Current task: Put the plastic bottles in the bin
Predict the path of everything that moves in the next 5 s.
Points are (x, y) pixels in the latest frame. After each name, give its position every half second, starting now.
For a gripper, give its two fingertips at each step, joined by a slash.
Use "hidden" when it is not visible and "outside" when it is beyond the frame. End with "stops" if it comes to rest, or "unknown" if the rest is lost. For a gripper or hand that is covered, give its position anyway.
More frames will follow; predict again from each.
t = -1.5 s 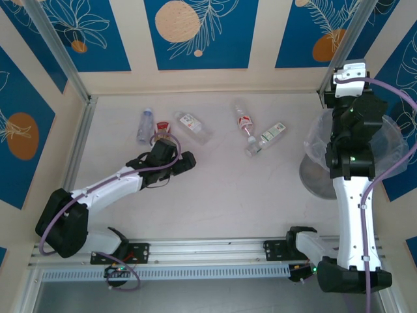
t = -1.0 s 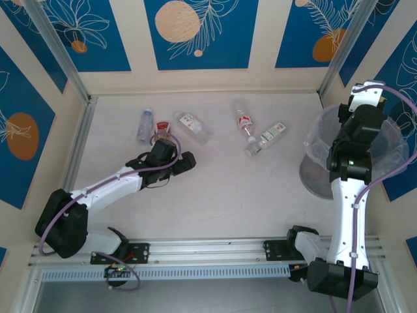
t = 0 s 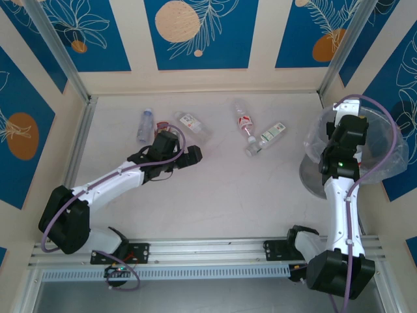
clear bottle with red cap: (345, 141) (341, 146) (336, 151) hidden hidden hidden (336, 152) stops
robot's left gripper: (178, 161)/(198, 154) (178, 162)/(198, 156) (177, 163)/(197, 157) (171, 165)/(191, 158) (162, 169)/(183, 160) (156, 165)/(177, 156) (148, 148)/(171, 146) (151, 153)/(171, 155) (153, 161)/(166, 162) (154, 160)/(164, 161) (156, 160)/(161, 160)
robot's right gripper: (350, 117)/(360, 118) (352, 122)/(370, 124) (341, 120)/(372, 130) (319, 117)/(348, 126) (280, 117)/(306, 122) (263, 123)/(286, 127) (259, 125)/(282, 128) (267, 127)/(291, 131) (268, 127)/(293, 131) (268, 129)/(293, 132) (262, 131)/(286, 133)

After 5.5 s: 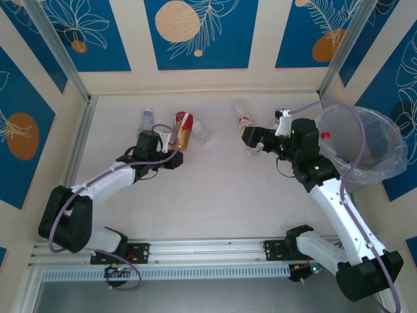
red and gold bottle: (180, 134) (196, 130) (212, 127) (215, 128) (218, 132) (218, 132) (236, 125) (264, 115) (305, 106) (352, 106) (368, 115)
robot's left gripper: (177, 157)/(182, 157) (196, 152)/(198, 153) (208, 154)/(210, 156) (212, 156)/(213, 158) (214, 160)/(215, 163) (214, 160)/(215, 163) (211, 157)/(216, 167) (201, 153)/(215, 159) (194, 154)/(212, 157) stops
robot's right gripper: (244, 130)/(263, 131) (230, 128)/(242, 129) (213, 124)/(222, 122) (212, 122)/(216, 118) (210, 124)/(213, 116) (211, 123)/(213, 118) (223, 119)/(230, 115) (253, 104)/(265, 103) (302, 92)/(318, 94) (354, 93)/(375, 98) (365, 105)/(387, 109)

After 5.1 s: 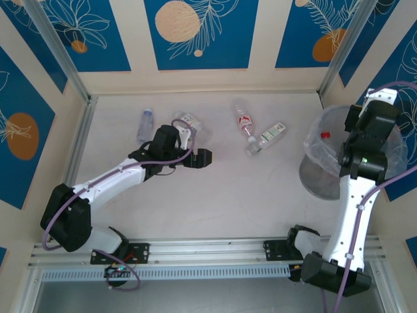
red and gold bottle: (370, 117) (369, 130) (367, 143) (365, 153) (362, 156) stops
robot's left gripper: (194, 155)/(212, 157) (195, 158)/(213, 159) (197, 159)/(215, 160) (199, 160)/(216, 160) (199, 160)/(216, 160) (189, 155)/(209, 155) (160, 151)/(182, 146) (151, 147)/(174, 142) (157, 153)/(178, 147) (159, 158)/(181, 152) (159, 159)/(180, 153)
robot's right gripper: (364, 109)/(386, 114) (359, 123)/(378, 129) (367, 129)/(385, 136) (365, 130)/(391, 140) (351, 126)/(380, 137) (330, 119)/(358, 131) (288, 114)/(313, 121) (256, 122)/(274, 127) (237, 140)/(258, 148) (245, 147)/(264, 156) (248, 148)/(264, 156)

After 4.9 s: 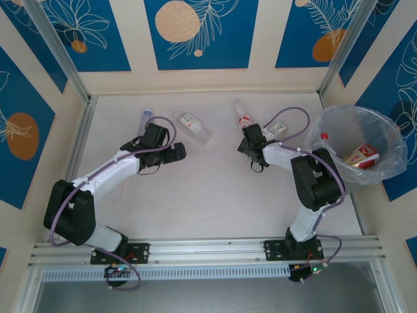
clear bottle with green and white label: (267, 138) (266, 136) (268, 133) (270, 127) (266, 119) (259, 113) (261, 101) (291, 93) (329, 83) (366, 100) (364, 111)
robot's left gripper: (159, 158)/(180, 153) (158, 159)/(180, 153) (158, 159)/(180, 153) (161, 157)/(182, 151) (167, 154)/(187, 148) (172, 149)/(192, 146) (170, 142)/(191, 139) (163, 141)/(185, 139) (162, 141)/(184, 140) (164, 139)/(186, 138) (167, 139)/(188, 137)
robot's right gripper: (247, 147)/(265, 156) (252, 152)/(263, 156) (257, 153)/(265, 156) (260, 149)/(268, 153) (255, 143)/(263, 145) (252, 140)/(260, 140) (260, 132)/(269, 130) (285, 126)/(296, 125) (316, 120)/(328, 121) (342, 130)/(354, 135) (346, 134)/(357, 140)

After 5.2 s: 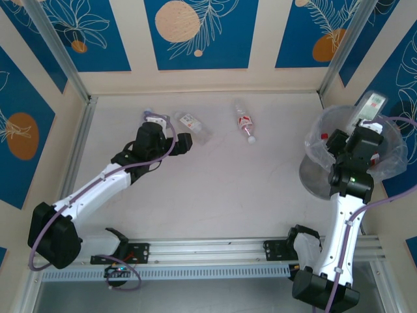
clear bottle with green and white label: (364, 116) (339, 143) (332, 149) (331, 149) (331, 149) (331, 149) hidden (331, 149) stops
robot's left gripper: (167, 139)/(188, 138) (170, 139)/(191, 136) (172, 138)/(193, 135) (171, 139)/(193, 136) (173, 141)/(194, 137) (164, 143)/(186, 137) (148, 143)/(170, 137) (130, 142)/(152, 136) (132, 136)/(154, 134) (138, 137)/(157, 136) (141, 142)/(155, 142)
robot's right gripper: (342, 134)/(357, 143) (334, 133)/(360, 148) (333, 126)/(359, 141) (326, 123)/(349, 137) (314, 124)/(335, 137) (299, 121)/(318, 132) (264, 127)/(284, 133) (239, 137)/(262, 139) (235, 145)/(258, 147) (235, 147)/(257, 150) (237, 149)/(259, 152)

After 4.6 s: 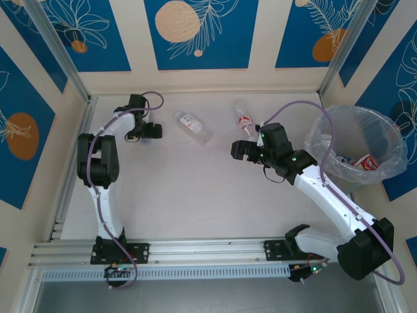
bluish clear bottle: (145, 127) (147, 127) (147, 127) (147, 128) (171, 135) (195, 142) (216, 149) (225, 154) (227, 154) (229, 154) (232, 155)
robot's left gripper: (139, 137)/(157, 136) (141, 142)/(154, 142) (143, 142)/(154, 142) (144, 145)/(154, 144) (165, 146)/(176, 148) (185, 156)/(195, 161) (205, 168)/(214, 177) (212, 169)/(221, 178) (213, 169)/(221, 178) (214, 170)/(222, 179) (214, 165)/(229, 182)
robot's right gripper: (235, 148)/(258, 151) (237, 149)/(259, 152) (236, 149)/(259, 152) (236, 149)/(258, 152) (229, 144)/(250, 148) (225, 135)/(237, 139) (229, 128)/(238, 133) (235, 133)/(245, 139) (232, 133)/(240, 137) (232, 134)/(236, 135) (235, 134)/(239, 136)

